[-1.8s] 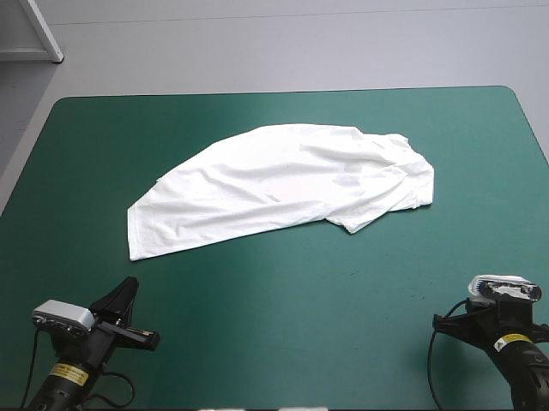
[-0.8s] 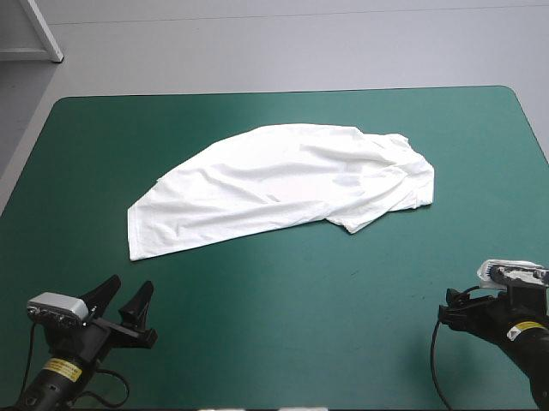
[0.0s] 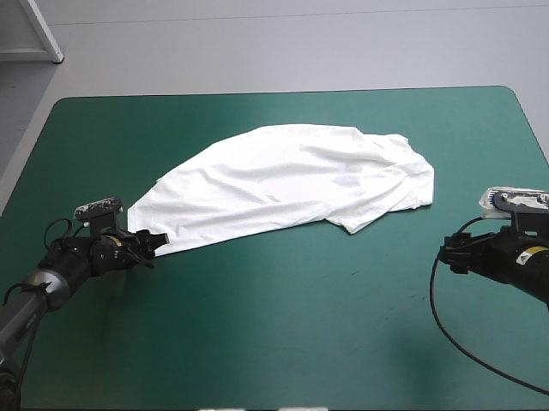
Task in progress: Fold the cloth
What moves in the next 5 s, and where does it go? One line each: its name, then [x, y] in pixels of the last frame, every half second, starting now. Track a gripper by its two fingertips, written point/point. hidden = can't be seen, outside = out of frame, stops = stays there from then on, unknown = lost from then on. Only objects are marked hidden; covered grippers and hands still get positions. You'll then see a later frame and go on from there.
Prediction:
white T-shirt: [280, 185] [280, 184] [280, 184] [280, 183] [281, 180] [265, 156] [249, 127] [257, 141] [252, 183] [255, 214] [258, 224]
left gripper: [125, 252]/[147, 255] [134, 248]/[140, 249] [135, 247]/[140, 249] [135, 247]/[140, 249] [131, 238]/[136, 239] [87, 156]/[92, 158] [41, 85]/[47, 87] outside [28, 21]/[34, 23] [112, 95]/[117, 97] [117, 123]/[133, 126]
right gripper: [456, 249]/[496, 248] [429, 236]/[465, 233] [401, 231]/[426, 228] [373, 226]/[387, 224] [354, 213]/[359, 212] [390, 148]/[395, 147] [422, 93]/[428, 92] outside [397, 10]/[403, 8] [362, 79]/[367, 77] [363, 103]/[377, 101]

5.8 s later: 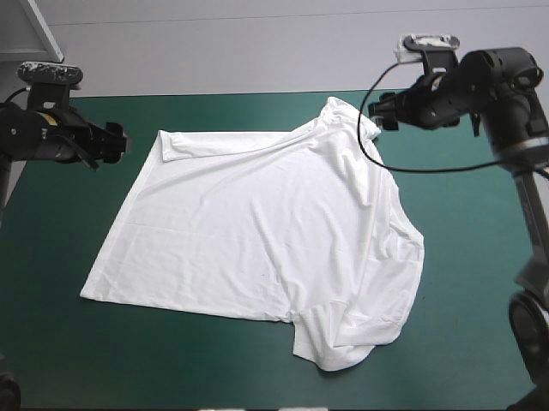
white T-shirt: [262, 232] [262, 232] [262, 232] [262, 232] [282, 226] [351, 218] [396, 220] [407, 221] stops
left gripper: [86, 142]/[123, 147] [90, 233]/[127, 238] [89, 246]/[126, 251] [87, 257]/[126, 262] [86, 260]/[125, 264] [87, 259]/[126, 264] [90, 260]/[129, 266] [91, 258]/[131, 264] [102, 245]/[140, 250] [148, 211]/[178, 214] [220, 185]/[242, 191]
right gripper: [385, 116]/[416, 112] [415, 235]/[448, 231] [411, 248]/[432, 246] [406, 259]/[416, 258] [428, 231]/[433, 230] outside outside outside outside [384, 238]/[416, 231] [346, 310]/[372, 295]

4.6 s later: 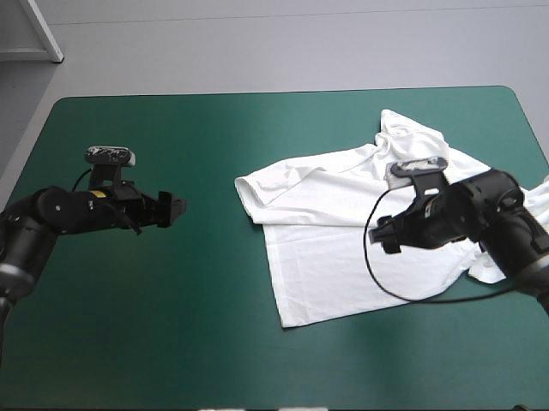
white T-shirt: [407, 221] [407, 221] [407, 221] [407, 221] [407, 221] [407, 219] [396, 195] [336, 143] [278, 121] [274, 156] [280, 194]
left gripper: [154, 206]/[184, 209] [230, 182]/[251, 188] [246, 185]/[258, 190] [253, 186]/[258, 188] [254, 186]/[258, 187] [253, 179]/[257, 180] [244, 128]/[249, 130] [167, 42]/[172, 45] [86, 0]/[91, 3] outside [165, 37]/[171, 41]
right gripper: [384, 238]/[416, 231] [340, 322]/[365, 305] [328, 329]/[353, 312] [302, 330]/[324, 314] [292, 326]/[302, 317] [303, 308]/[307, 304] [343, 252]/[348, 248] [448, 116]/[454, 112] [540, 7]/[546, 3] outside [400, 25]/[406, 23]

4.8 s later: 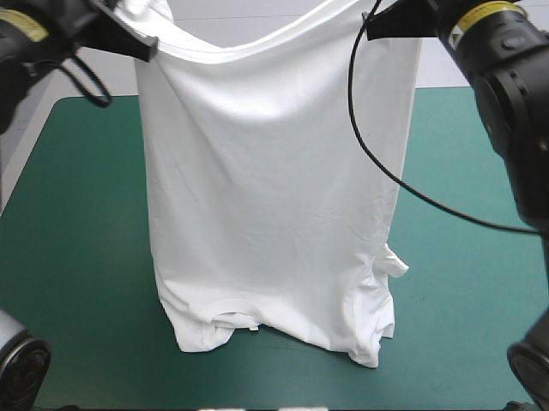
white T-shirt: [274, 185] [293, 210] [300, 222] [299, 226] [299, 226] [299, 226] [299, 226] [303, 226] [303, 226] [304, 218] [296, 187]
left gripper: [136, 14]/[142, 18] [220, 81]/[225, 84] [233, 103]/[247, 107] [202, 96]/[228, 104] [198, 155]/[224, 163] [194, 214]/[220, 223] [191, 272]/[216, 282] [218, 272]/[223, 275] [220, 272]/[225, 275] [218, 258]/[223, 261] [189, 177]/[195, 180]
right gripper: [398, 2]/[405, 0] [404, 67]/[409, 66] [404, 91]/[419, 90] [402, 89]/[432, 87] [405, 158]/[435, 154] [407, 226]/[439, 222] [410, 294]/[442, 288] [398, 285]/[428, 281] [356, 330]/[377, 323] [368, 306]/[373, 303] [400, 224]/[406, 222]

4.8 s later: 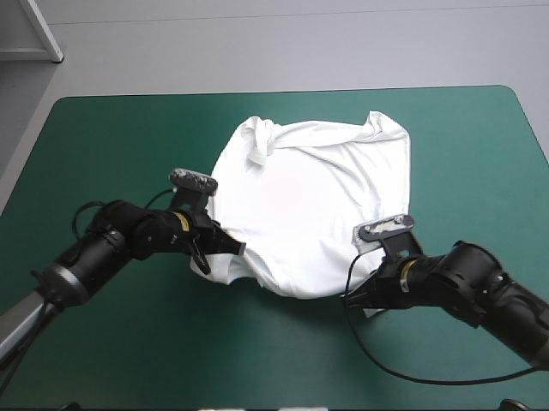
white T-shirt: [306, 209] [281, 157] [276, 136] [273, 122] [282, 146] [290, 169] [298, 188] stops
left gripper: [214, 236]/[220, 239] [156, 98]/[162, 101] [85, 45]/[91, 49] [33, 8]/[40, 12] [94, 42]/[106, 46] [155, 76]/[173, 81] [201, 104]/[224, 109] [172, 110]/[199, 117] [177, 189]/[203, 195] [188, 262]/[211, 269] [192, 259]/[209, 264]
right gripper: [377, 281]/[382, 278] [432, 148]/[438, 145] [479, 69]/[485, 66] [510, 8]/[518, 5] [458, 41]/[471, 38] [405, 74]/[423, 71] [365, 99]/[388, 97] [387, 97]/[414, 93] [403, 185]/[433, 180] [412, 262]/[441, 259] [404, 259]/[425, 256]

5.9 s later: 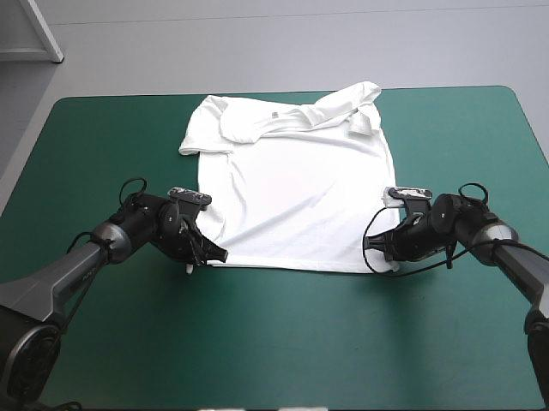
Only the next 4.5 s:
white T-shirt: [297, 186] [296, 166] [298, 163] [305, 188] [309, 195] [314, 201] [308, 219] stops
left gripper: [201, 252]/[206, 254] [134, 138]/[141, 142] [94, 69]/[101, 74] outside outside [227, 58]/[232, 62] [250, 105]/[260, 109] [246, 121]/[268, 129] [181, 146]/[207, 155] [132, 229]/[162, 239]
right gripper: [389, 253]/[395, 252] [485, 134]/[490, 132] [542, 62]/[547, 59] outside outside [420, 45]/[426, 43] [399, 99]/[409, 97] [389, 127]/[412, 125] [426, 185]/[456, 183] [434, 281]/[467, 279]

